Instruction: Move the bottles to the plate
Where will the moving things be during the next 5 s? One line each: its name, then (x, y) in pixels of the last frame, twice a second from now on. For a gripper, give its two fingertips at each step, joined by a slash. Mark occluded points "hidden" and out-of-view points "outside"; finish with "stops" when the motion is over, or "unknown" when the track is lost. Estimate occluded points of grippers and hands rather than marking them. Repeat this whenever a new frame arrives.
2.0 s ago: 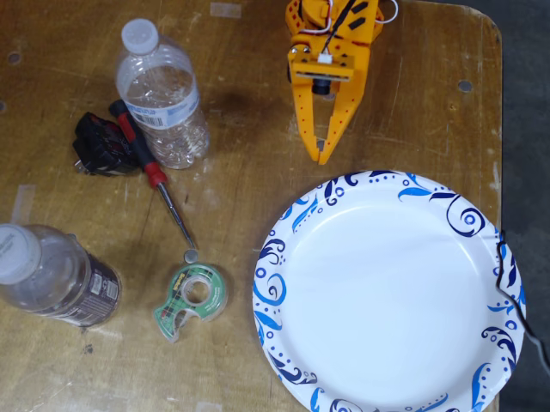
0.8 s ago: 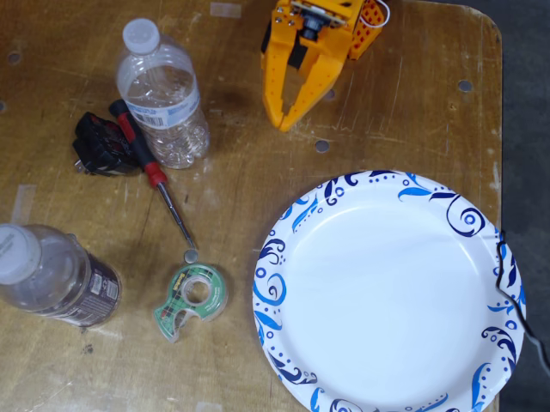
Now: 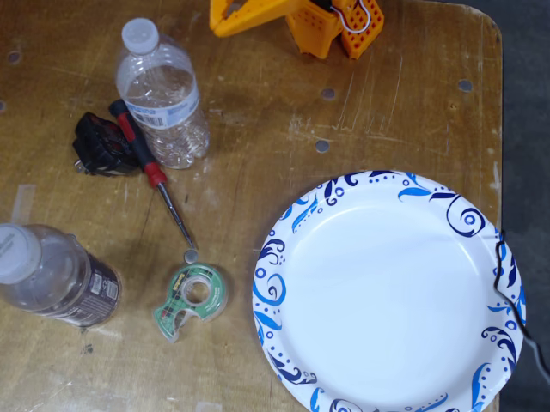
clear water bottle with blue label: (163, 97) (163, 97) (163, 97) (163, 97) (163, 97) (163, 97) (164, 98) (164, 97) (166, 97) (168, 97) (235, 115)
gripper: (217, 22)/(217, 22) (193, 8)/outside (172, 19)/(146, 4) (167, 36)/(140, 19) (158, 66)/(123, 44) (150, 58)/(118, 37) (143, 53)/(126, 41) (140, 50)/(123, 37) (135, 41)/(126, 34) (145, 38)/(134, 31) (244, 39)/(224, 38)

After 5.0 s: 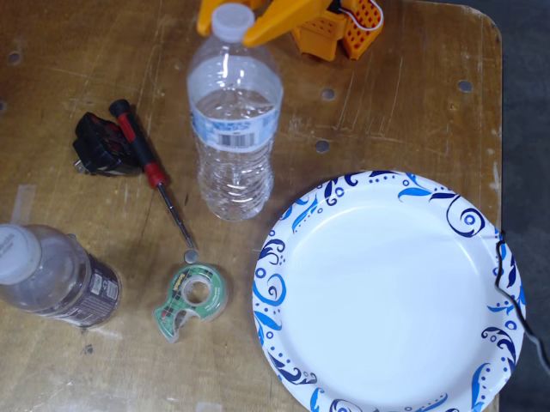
clear water bottle with blue label: (235, 115) (415, 179) (458, 224) (459, 231) (450, 229) (441, 227) (428, 210) (415, 190) (428, 197) (430, 204) (436, 199)
gripper: (244, 39)/(224, 38) (457, 141)/(433, 150) (523, 207)/(501, 217) (507, 209)/(486, 218) (491, 195)/(471, 204) (496, 191)/(475, 200) (465, 163)/(442, 170) (462, 159)/(441, 166) (480, 172)/(460, 181) (484, 192)/(463, 200) (499, 190)/(461, 206)

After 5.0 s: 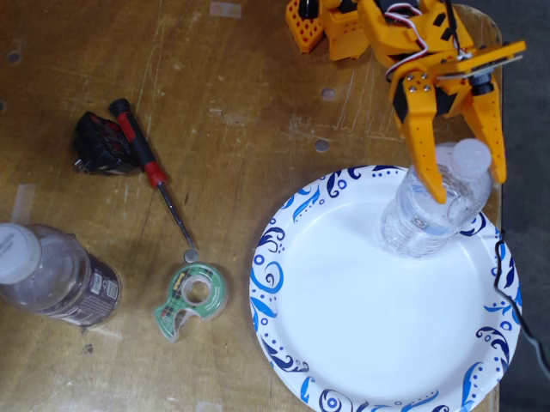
plastic bottle with purple label: (57, 275) (57, 275) (57, 275) (57, 275) (57, 275) (57, 275) (57, 275) (56, 275) (54, 277) (41, 269) (51, 263)
gripper: (499, 190)/(461, 206) (528, 168)/(448, 214) outside/(470, 143) (240, 18)/(154, 15) (148, 176)/(73, 150) (55, 275)/outside (35, 284)/outside (26, 301)/outside (16, 309)/outside outside outside

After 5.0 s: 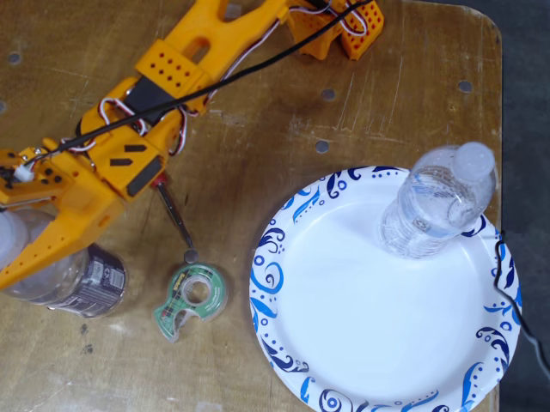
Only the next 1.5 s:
plastic bottle with purple label: (51, 263) (184, 212) (302, 267) (323, 251)
gripper: outside (156, 207)/(111, 199) (315, 308)/(272, 304) (353, 280)/(312, 281)

